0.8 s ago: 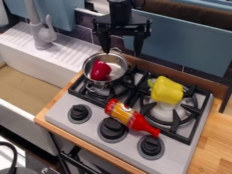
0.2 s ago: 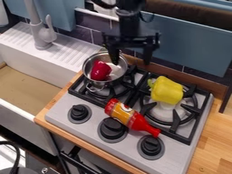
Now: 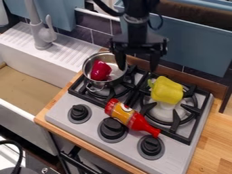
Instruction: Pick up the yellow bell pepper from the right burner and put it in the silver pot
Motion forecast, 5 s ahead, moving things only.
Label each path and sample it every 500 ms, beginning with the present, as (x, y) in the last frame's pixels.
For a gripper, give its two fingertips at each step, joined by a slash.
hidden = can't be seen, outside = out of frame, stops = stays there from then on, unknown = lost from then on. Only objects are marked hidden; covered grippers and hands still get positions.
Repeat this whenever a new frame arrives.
yellow bell pepper: (166, 90) (168, 91) (168, 91) (168, 91) (166, 92) (163, 86) (155, 74) (134, 54) (115, 50) (110, 49) (109, 56)
black robot gripper: (122, 70)/(153, 71) (126, 82)/(157, 84) (127, 84)/(157, 87) (134, 86)/(156, 87) (144, 87)/(151, 88) (140, 82)/(147, 83) (131, 71)/(138, 72) (110, 53)/(117, 53) (92, 46)/(98, 46) (88, 44)/(93, 45) (85, 50)/(94, 52)

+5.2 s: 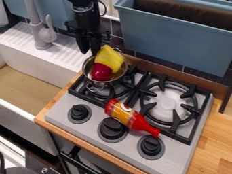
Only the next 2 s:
yellow bell pepper: (109, 59) (122, 62) stops
silver pot: (105, 70) (115, 72) stops
dark red toy fruit: (101, 72) (110, 74) stops
black robot gripper: (84, 54)/(94, 56) (84, 56)/(106, 61) (90, 51)/(114, 55) (96, 46)/(122, 50) (100, 43)/(127, 47)

